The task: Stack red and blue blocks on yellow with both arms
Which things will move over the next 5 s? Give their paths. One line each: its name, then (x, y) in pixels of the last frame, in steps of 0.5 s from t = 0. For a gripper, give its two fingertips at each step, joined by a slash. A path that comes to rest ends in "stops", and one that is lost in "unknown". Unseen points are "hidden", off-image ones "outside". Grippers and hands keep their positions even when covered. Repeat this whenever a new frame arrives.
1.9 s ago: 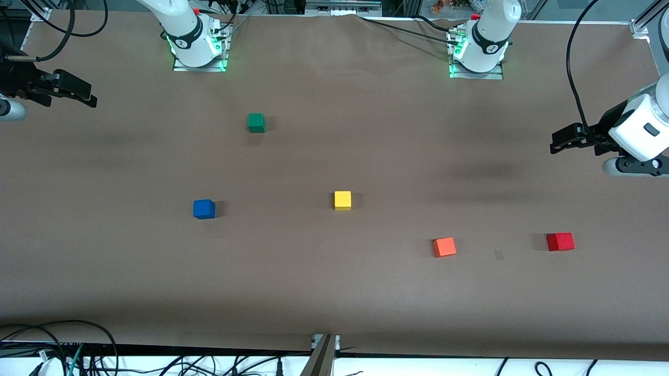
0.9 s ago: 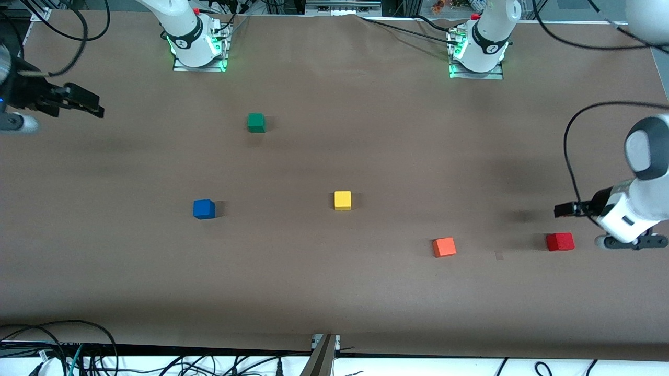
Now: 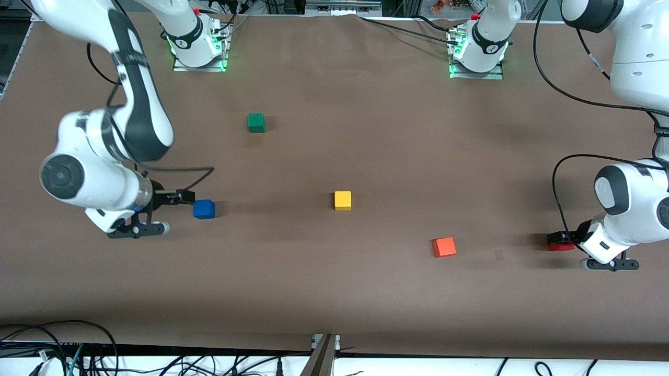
red block: (560, 241) (560, 241) (559, 243) (541, 246) (478, 244) (397, 217) hidden hidden hidden (344, 196) (344, 196)
blue block: (204, 209) (204, 209) (204, 209) (204, 209) (204, 209) (203, 209) (197, 206) (199, 203) (204, 202) (207, 202) (221, 199)
robot's left gripper: (550, 243)/(579, 243) (551, 243)/(580, 243) (554, 243)/(571, 243) (540, 251)/(557, 252) (472, 243)/(490, 247) (379, 209)/(397, 210) (340, 192)/(358, 194) (333, 191)/(351, 192) (336, 196)/(353, 197) (334, 196)/(351, 196) (329, 198)/(359, 198)
robot's right gripper: (157, 203)/(189, 201) (177, 211)/(205, 211) (183, 205)/(209, 205) (187, 205)/(214, 204) (188, 210)/(215, 208) (194, 210)/(210, 209) (188, 207)/(205, 205) (183, 204)/(201, 200) (198, 200)/(216, 197) stops

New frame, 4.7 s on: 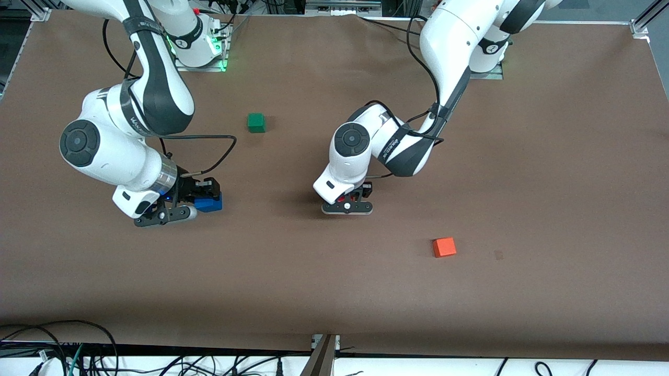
blue block: (208, 202) (231, 197) (268, 190) (327, 180) hidden hidden hidden hidden hidden hidden (343, 189)
robot's left gripper: (333, 198)/(354, 198) (340, 205)/(370, 203) (433, 221)/(469, 218) (538, 200)/(580, 202) (570, 162)/(613, 164) (560, 156)/(602, 157) stops
robot's right gripper: (198, 201)/(216, 198) (201, 200)/(219, 197) (256, 190)/(274, 189) (318, 182)/(336, 182) (328, 187)/(346, 187) (332, 187)/(349, 187) (333, 188)/(351, 188) (334, 189)/(352, 189) (328, 189)/(356, 188) (318, 185)/(350, 186) (206, 177)/(244, 187)

